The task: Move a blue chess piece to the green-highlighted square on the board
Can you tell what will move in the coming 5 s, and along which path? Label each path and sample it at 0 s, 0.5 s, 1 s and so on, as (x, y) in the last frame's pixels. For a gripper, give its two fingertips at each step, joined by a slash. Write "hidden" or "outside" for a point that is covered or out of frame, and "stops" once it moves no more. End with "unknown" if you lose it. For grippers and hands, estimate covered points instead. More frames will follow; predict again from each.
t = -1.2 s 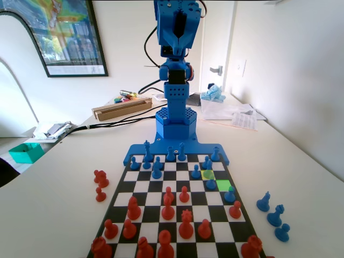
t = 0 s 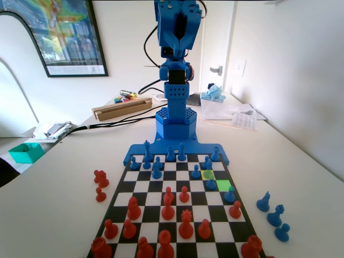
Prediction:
blue chess bishop: (209, 171) (209, 171) (209, 171) (209, 171) (209, 171) (209, 171) (209, 171) (208, 171) (212, 170) (220, 169) (223, 172)
gripper: (179, 74)/(179, 74) (191, 76)/(191, 76) (209, 130)/(209, 130) (218, 157)/(217, 159) (214, 166)/(211, 169) (211, 170)/(208, 175) (208, 173)/(206, 178) (208, 175)/(206, 179) (210, 177)/(209, 178) (218, 175)/(217, 176) (230, 181)/(229, 182)

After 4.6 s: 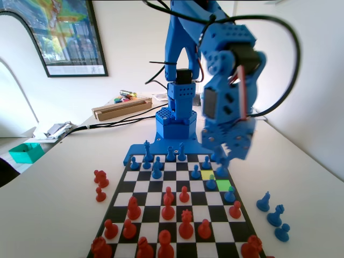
blue chess bishop: (222, 169) (223, 173) (225, 177) (226, 181) stops
gripper: (224, 175)/(223, 176) (227, 182)/(227, 183) (226, 187)/(225, 189) (229, 189)/(228, 195) (237, 166)/(237, 171) (215, 99)/(215, 99) (194, 65)/(194, 65) (186, 79)/(186, 79) (182, 81)/(182, 81) (177, 74)/(177, 74) (178, 74)/(178, 74)

